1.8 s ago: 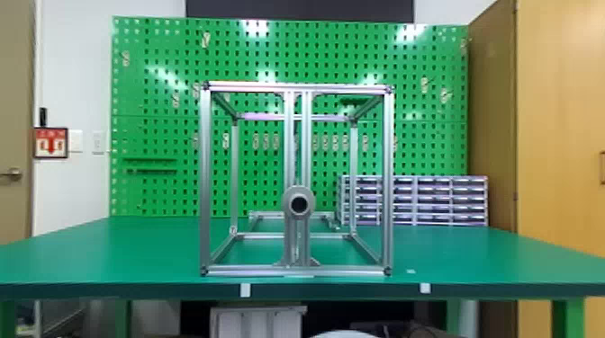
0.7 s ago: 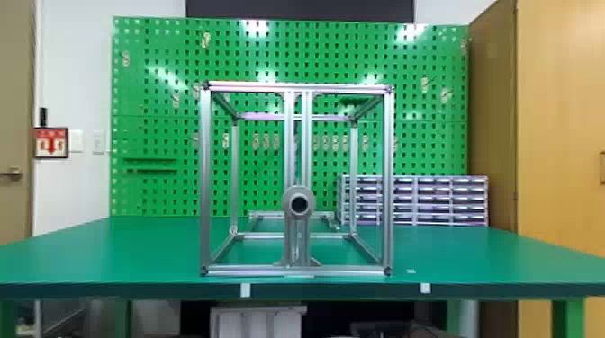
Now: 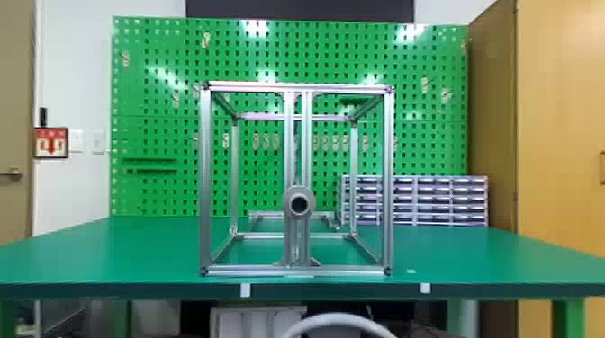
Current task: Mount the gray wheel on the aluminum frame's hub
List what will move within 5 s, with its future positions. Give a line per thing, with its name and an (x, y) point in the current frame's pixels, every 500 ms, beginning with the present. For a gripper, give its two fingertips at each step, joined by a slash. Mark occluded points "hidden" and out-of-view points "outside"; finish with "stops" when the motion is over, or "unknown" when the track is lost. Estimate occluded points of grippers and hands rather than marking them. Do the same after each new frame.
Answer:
gray five-spoke wheel: (339, 336) (321, 336) (305, 304) (313, 258) (312, 225) (286, 236) (288, 240) (293, 231) (294, 221) stops
robot's left gripper: outside outside outside outside outside outside outside outside outside (183, 289)/(239, 289) (171, 252)/(223, 244)
robot's right gripper: outside outside (379, 302)/(385, 302) (383, 246)/(389, 247) (383, 233)/(389, 234) (355, 235)/(360, 235) (359, 240)/(365, 240) (362, 228)/(368, 228) (364, 219)/(370, 219) stops

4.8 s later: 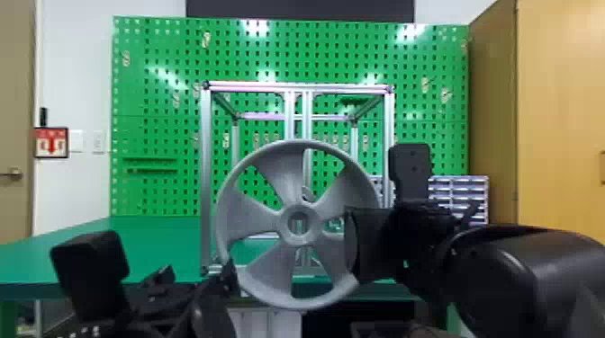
gray five-spoke wheel: (298, 224) (295, 224) (292, 224) (291, 223) (292, 221) (292, 220) (294, 217) (295, 215) (298, 212) (299, 210) (299, 206)
robot's left gripper: (176, 260)/(231, 254) (176, 253)/(223, 244) (189, 244)/(228, 235) (195, 246)/(228, 238) (209, 243)/(226, 239) (217, 232)/(231, 229) (219, 225)/(233, 221) (213, 211)/(227, 209) (215, 211)/(229, 209) (220, 205)/(234, 203) (220, 201)/(234, 199)
robot's right gripper: (367, 221)/(373, 221) (363, 220)/(369, 220) (361, 219)/(367, 219) (361, 220)/(367, 220) (360, 220)/(366, 219) (361, 219)/(367, 219) (363, 217)/(369, 217) (364, 213)/(369, 212) (366, 210)/(372, 210) stops

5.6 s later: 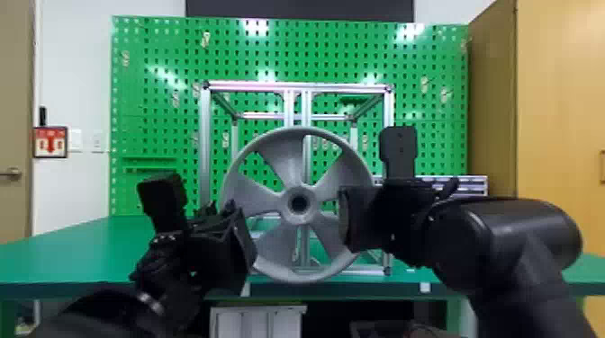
robot's left gripper: (217, 199)/(231, 197) (215, 197)/(229, 195) (211, 197)/(226, 195) (211, 199)/(227, 197) (208, 199)/(232, 197) (205, 202)/(239, 199) (201, 204)/(246, 200) (200, 205)/(249, 201) (199, 205)/(248, 201) (204, 207)/(255, 202) (195, 191)/(249, 190)
robot's right gripper: (365, 203)/(370, 203) (365, 203)/(371, 203) (368, 207)/(374, 207) (369, 207)/(375, 207) (366, 207)/(379, 207) (360, 208)/(386, 207) (353, 208)/(393, 207) (350, 207)/(397, 207) (350, 207)/(397, 207) (350, 207)/(398, 208) (353, 196)/(404, 202)

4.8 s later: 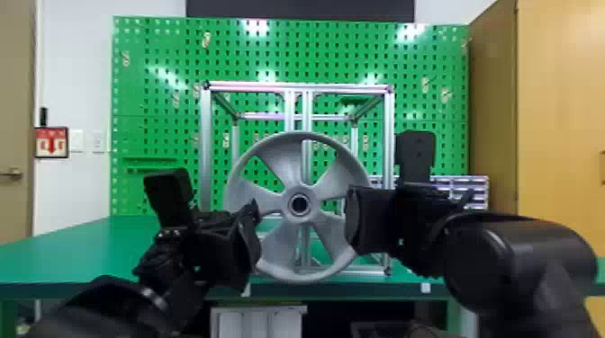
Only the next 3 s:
robot's left gripper: (202, 202)/(254, 198) (175, 186)/(232, 187) (147, 222)/(209, 229) (125, 271)/(189, 280) (118, 296)/(181, 306) (124, 306)/(185, 316) (119, 309)/(181, 319)
robot's right gripper: (349, 204)/(399, 207) (379, 203)/(431, 212) (423, 261)/(484, 271) (426, 319)/(494, 328) outside outside outside

